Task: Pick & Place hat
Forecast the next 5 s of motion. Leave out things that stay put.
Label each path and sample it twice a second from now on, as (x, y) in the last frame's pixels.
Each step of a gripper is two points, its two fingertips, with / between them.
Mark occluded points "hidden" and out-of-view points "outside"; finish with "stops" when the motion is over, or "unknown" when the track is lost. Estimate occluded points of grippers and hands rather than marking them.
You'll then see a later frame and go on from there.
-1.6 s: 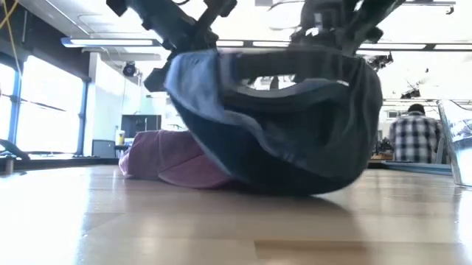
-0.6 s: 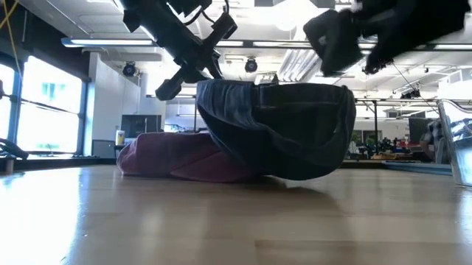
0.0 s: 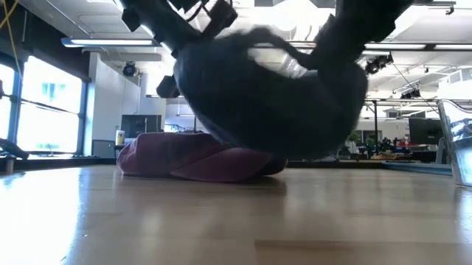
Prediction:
blue baseball cap: (271, 99) (306, 128) (332, 151) (323, 151) (323, 151) (316, 153) (281, 154) (245, 155) (238, 155) (238, 155) (236, 141)
robot's left gripper: (231, 77)/(231, 77) (257, 111)/(257, 111) (261, 115)/(262, 115) (244, 100)/(256, 89) outside (339, 96)/(339, 96) (238, 133)/(238, 133) (206, 69)/(206, 69) (146, 13)/(146, 13) outside outside
robot's right gripper: (306, 67)/(305, 69) (327, 121)/(327, 122) (343, 55)/(338, 82) (367, 69)/(362, 88) (394, 56)/(391, 70) (407, 45)/(405, 57) (406, 49)/(404, 60) (376, 40)/(372, 53) (293, 87)/(285, 102) (278, 136)/(267, 150) (286, 137)/(286, 138)

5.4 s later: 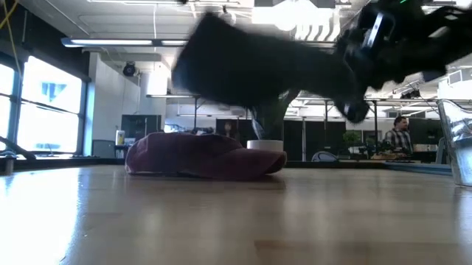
blue baseball cap: (258, 66) (249, 30) (247, 16) (247, 13) (252, 11) (254, 11) (256, 11) (259, 9) (271, 6) (295, 13) (315, 34)
robot's left gripper: outside outside (224, 14)/(224, 14) (211, 0)/(211, 0) (203, 33)/(203, 33) (225, 18)/(225, 18) outside outside outside outside (211, 15)/outside
robot's right gripper: (313, 84)/(313, 85) (303, 42)/(303, 43) (299, 29)/(299, 30) (302, 23)/(302, 24) (317, 9)/(317, 10) (319, 9)/(319, 10) (318, 15)/(318, 17) (320, 10)/(320, 11) (325, 8)/(325, 9) (342, 6)/(342, 7) (359, 9)/(359, 9)

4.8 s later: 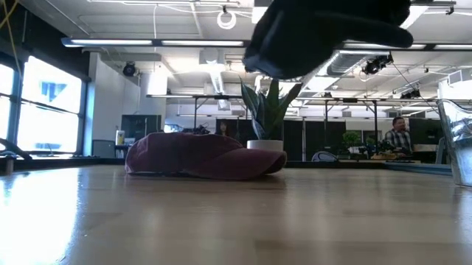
blue baseball cap: (319, 31) (310, 40) (310, 43) (310, 43) (309, 40) (311, 35) (303, 37) (286, 38) hidden hidden (403, 4)
robot's left gripper: outside (218, 29)/(237, 10) (247, 24)/outside (256, 17)/outside (274, 25)/(277, 2) (271, 6)/outside outside outside outside outside outside
robot's right gripper: (361, 13)/(361, 14) (344, 4)/(343, 4) outside outside outside outside outside outside outside outside outside

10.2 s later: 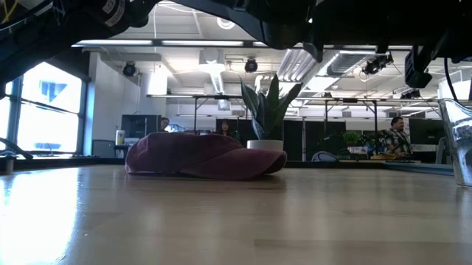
blue baseball cap: hidden (469, 92) (470, 99) (470, 99) (470, 100) hidden (469, 96) (469, 94) (469, 99) (470, 124) (470, 116)
robot's left gripper: outside outside outside (463, 34)/outside outside outside outside (468, 14)/outside outside outside outside

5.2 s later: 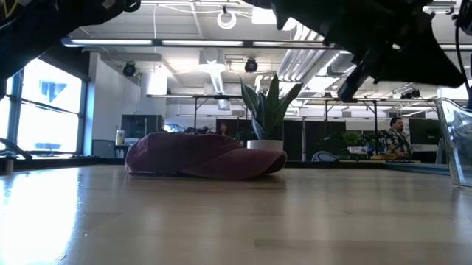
blue baseball cap: (470, 118) (464, 118) (465, 102) (463, 129) (460, 126) (458, 123) stops
maroon baseball cap: (203, 156) (203, 156) (203, 156) (203, 156) (203, 156) (203, 156) (203, 156) (203, 156) (203, 156) (200, 156) (192, 155)
clear plastic bin: (457, 142) (448, 142) stops
robot's left gripper: (460, 68)/(461, 67) (462, 61)/(462, 60) outside outside (447, 66)/(447, 66) (450, 53)/(450, 53) outside (276, 76)/(276, 76) (207, 89)/(207, 89) (159, 93)/(159, 93) (88, 121)/(88, 121)
robot's right gripper: outside outside outside outside outside outside outside (468, 19)/(468, 19) (406, 16)/(402, 25) (314, 66)/(301, 67) (278, 165)/(257, 146)

